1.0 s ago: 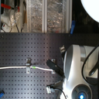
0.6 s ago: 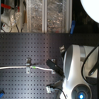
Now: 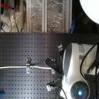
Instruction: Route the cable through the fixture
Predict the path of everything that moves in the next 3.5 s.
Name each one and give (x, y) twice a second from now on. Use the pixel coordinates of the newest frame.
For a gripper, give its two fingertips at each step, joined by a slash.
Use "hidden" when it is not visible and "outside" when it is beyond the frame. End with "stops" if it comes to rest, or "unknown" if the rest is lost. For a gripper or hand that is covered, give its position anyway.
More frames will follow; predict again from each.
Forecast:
white cable: (49, 68) (49, 68) (49, 71) (49, 75) (49, 76) (49, 76) (49, 77) (49, 79)
robot's right gripper: (64, 42)/(65, 41) (61, 39)/(62, 38) (51, 39)/(52, 38) (48, 38)/(48, 37) (48, 38)/(48, 37) (47, 39)/(47, 38) (47, 40)/(47, 39) (47, 42)/(47, 41)

